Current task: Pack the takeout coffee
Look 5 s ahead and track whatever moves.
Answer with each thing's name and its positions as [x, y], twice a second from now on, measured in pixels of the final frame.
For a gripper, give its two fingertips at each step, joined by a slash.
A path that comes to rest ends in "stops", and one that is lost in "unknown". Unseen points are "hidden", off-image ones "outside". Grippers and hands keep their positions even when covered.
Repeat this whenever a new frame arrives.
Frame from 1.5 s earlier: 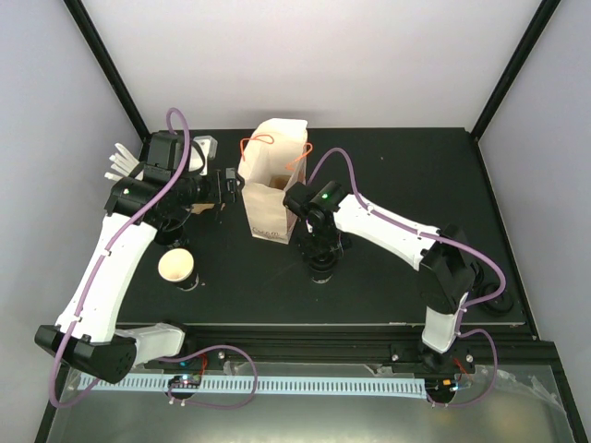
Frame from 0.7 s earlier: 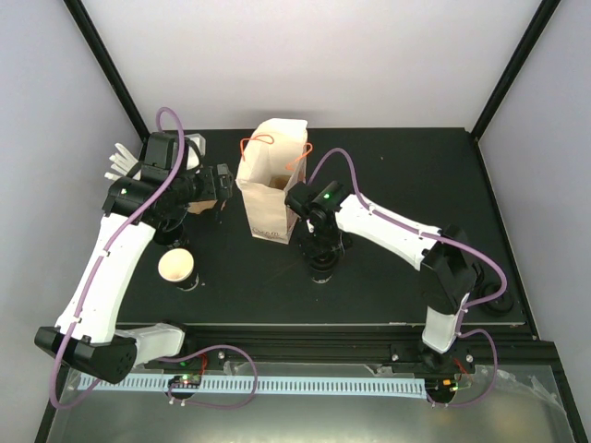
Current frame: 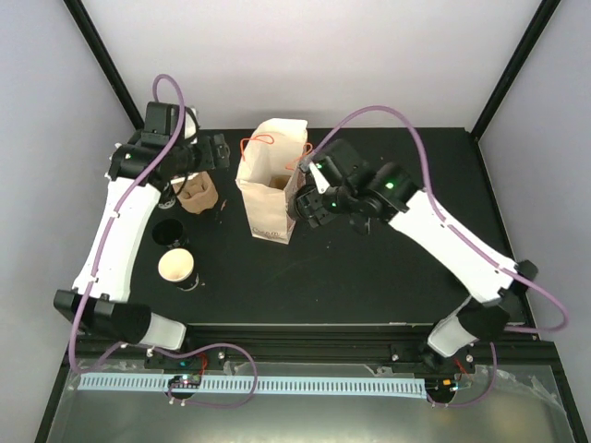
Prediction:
paper bag with orange handles: [272, 182] [272, 182] [272, 182] [270, 179] [278, 182] [299, 203] [307, 224] [313, 230] [318, 231] [323, 231] [324, 231]
black lidded coffee cup: [304, 203] [304, 173] [304, 143] [302, 130] [306, 146] [321, 183] [324, 217] [327, 227] stops
brown pulp cup carrier: [276, 197] [276, 197] [276, 197] [274, 191] [280, 194] [299, 216] [302, 225] [306, 231] [311, 235] [315, 238] [317, 237]
robot's left gripper: [191, 157]/[228, 151] [212, 139]/[246, 139] [229, 157]/[263, 164] [238, 156]/[259, 160] [265, 153]/[266, 153] [278, 169]/[278, 169] [293, 186]/[294, 186] [301, 194]/[302, 194] [304, 199]/[304, 199] [307, 202]/[308, 202] [309, 203]/[309, 203]
robot's right gripper: [302, 209]/[327, 195] [312, 168]/[340, 147] [311, 152]/[340, 131] [309, 155]/[338, 133] [308, 147]/[338, 128] [327, 200]/[354, 183] [324, 228]/[348, 210] [318, 228]/[342, 214] [332, 233]/[357, 222] [330, 227]/[356, 217] [331, 225]/[356, 216]

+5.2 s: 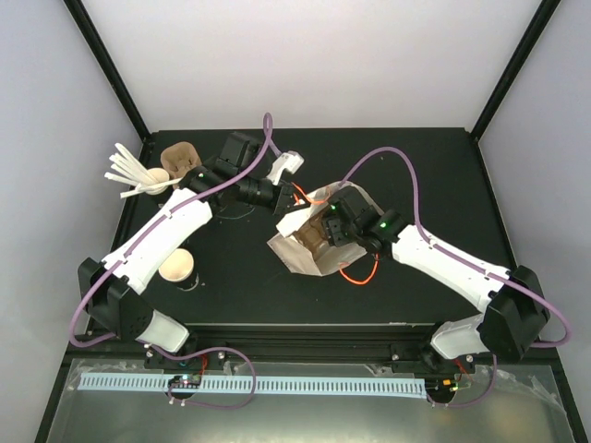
paper bag with orange handles: [324, 231] [321, 229] [315, 227] [306, 223] [304, 221] [308, 222] [311, 225] [314, 233] [317, 240] [322, 234] [325, 223]
black lidded coffee cup: [331, 227] [323, 227] [318, 227] [315, 227] [313, 227] [314, 228] [314, 232] [315, 242] [316, 250] [321, 240] [327, 227]
brown pulp cup carrier: [319, 236] [314, 236] [310, 233] [308, 231] [307, 231] [307, 231] [307, 234] [305, 242] [304, 249] [311, 241] [320, 230]
robot's left gripper: [309, 204]/[309, 204] [305, 203]/[307, 205] [276, 171]/[293, 170] [266, 196]/[279, 187] [268, 188]/[282, 178] [249, 160]/[260, 150] [248, 185]/[261, 174] [271, 208]/[287, 197] [285, 224]/[297, 214] [303, 220]/[312, 210] [311, 216]/[318, 206]
robot's right gripper: [329, 226]/[354, 217] [320, 231]/[344, 222] [315, 229]/[337, 218] [312, 231]/[334, 218] [313, 232]/[334, 219] [313, 233]/[334, 220] [313, 233]/[334, 220] [313, 250]/[333, 234] [312, 252]/[332, 235] [322, 244]/[342, 229] [326, 233]/[347, 221]

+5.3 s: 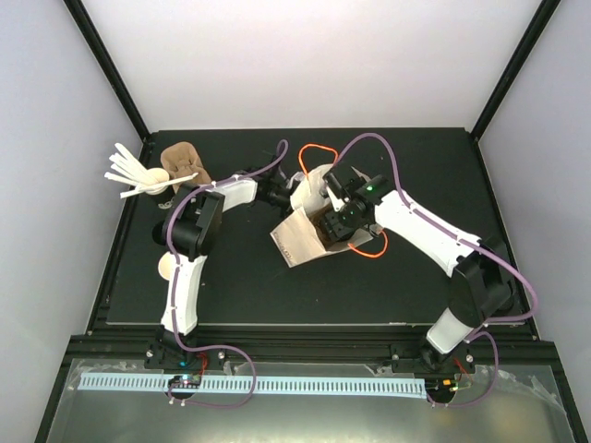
paper bag with orange handles: [324, 218] [322, 219] [321, 223] [324, 233] [327, 242] [326, 244] [323, 243] [324, 240] [325, 238] stops
black lidded coffee cup: [333, 226] [333, 227] [333, 229] [336, 234] [339, 239] [338, 240] [336, 239] [337, 238] stops
brown pulp cup carrier: [323, 228] [323, 230] [323, 234] [326, 242] [329, 249] hidden hidden hidden hidden [327, 246] [327, 246]
robot's left gripper: [317, 216]/[324, 207] [319, 217]/[326, 208] [317, 218]/[326, 207] [314, 220]/[324, 206] [325, 250]/[339, 234] [281, 214]/[296, 198] [262, 199]/[282, 189] [246, 186]/[270, 183] [247, 186]/[271, 184] [247, 189]/[271, 188] [177, 199]/[212, 186]
robot's right gripper: [328, 232]/[351, 220] [327, 233]/[348, 221] [325, 232]/[346, 221] [322, 231]/[343, 219] [339, 256]/[361, 243] [336, 255]/[358, 242] [335, 255]/[356, 242] [334, 253]/[356, 239] [324, 239]/[355, 220] [320, 217]/[354, 198] [312, 184]/[348, 167]

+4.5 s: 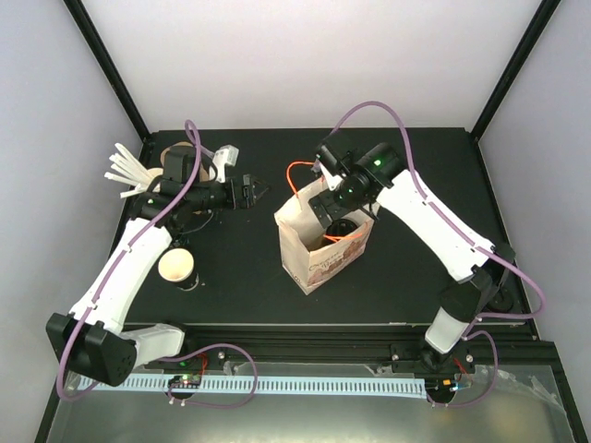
paper bag with orange handles: [326, 235] [326, 234] [327, 232] [327, 232] [327, 209] [329, 190] [332, 185] [335, 181] stops
black lidded coffee cup: [340, 234] [340, 234] [341, 234] [341, 234] [343, 210] hidden hidden hidden hidden hidden hidden
brown pulp cup carrier: [327, 246] [327, 246] [327, 246] [327, 246] [329, 224] hidden hidden hidden hidden hidden hidden
robot's left gripper: [246, 189]/[270, 188] [174, 201]/[208, 186] [164, 241]/[189, 220] [175, 244]/[197, 224] [175, 240]/[198, 221] [173, 240]/[196, 221] [170, 253]/[189, 239] [171, 226]/[188, 220] [177, 225]/[187, 222] [182, 225]/[183, 225] [178, 223]/[180, 223]
robot's right gripper: [320, 216]/[354, 197] [312, 183]/[348, 166] [329, 168]/[363, 157] [347, 182]/[367, 178] [348, 166]/[348, 166] [361, 132]/[380, 132] [367, 104]/[392, 104] [343, 120]/[365, 119] [338, 126]/[359, 124] [338, 126]/[360, 124] [329, 128]/[349, 125]

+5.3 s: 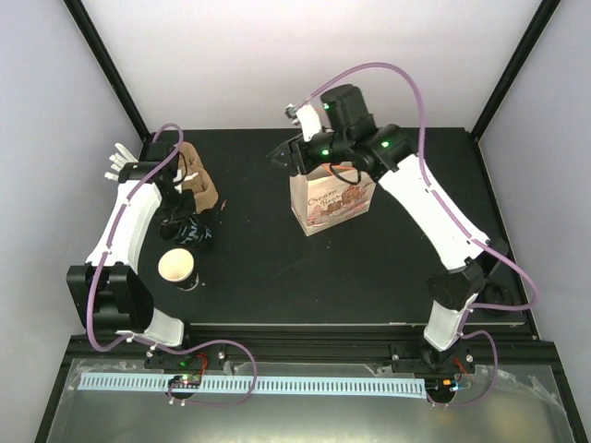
black paper cup: [183, 230] [185, 209] hidden hidden [286, 258] stops
black paper cup: [193, 233] [209, 228] [206, 226] [204, 225] [200, 230] [200, 230] hidden [200, 230] stops
black plastic lid: hidden hidden hidden [466, 273] [466, 273] [466, 273] [466, 273] [466, 273] [466, 273] [459, 266] [406, 242]
robot's left gripper: [182, 219]/[184, 218] [185, 195]/[186, 195] [235, 214]/[236, 214] [274, 247]/[275, 248] [297, 267]/[299, 269] [295, 262]/[308, 278] [301, 229]/[322, 250] [265, 195]/[292, 210] [258, 190]/[286, 204] stops
robot's right gripper: [271, 158]/[287, 149] [275, 170]/[292, 160] [334, 162]/[356, 156] [397, 215]/[420, 223] [420, 242]/[454, 263] [423, 244]/[457, 266] [439, 254]/[471, 277] [447, 258]/[463, 269] [447, 257]/[458, 264] [446, 259]/[453, 263] [403, 230]/[406, 234]

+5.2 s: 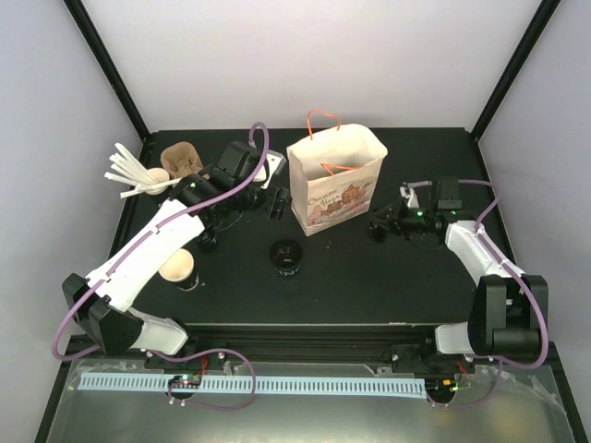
black plastic lid: [377, 230] [348, 212] [327, 190] [310, 176] [300, 173] [296, 174] [295, 175] [294, 176] [288, 183] [285, 206] [290, 246]
robot's left gripper: [264, 190]/[290, 200] [283, 186]/[303, 193] [297, 186]/[307, 180] [295, 183]/[296, 176] [293, 185]/[291, 175] [293, 185]/[288, 174] [293, 185]/[287, 173] [293, 186]/[288, 174] [292, 185]/[288, 176] [269, 205]/[280, 205] [273, 244]/[295, 255]
robot's right gripper: [371, 217]/[371, 218] [348, 205]/[349, 207] [332, 176]/[332, 178] [314, 169]/[313, 170] [300, 168]/[300, 169] [298, 170]/[297, 171] [296, 170]/[295, 172] [294, 172]/[293, 173] [292, 172]/[291, 176] [322, 162]/[331, 168] [339, 161]/[350, 168]

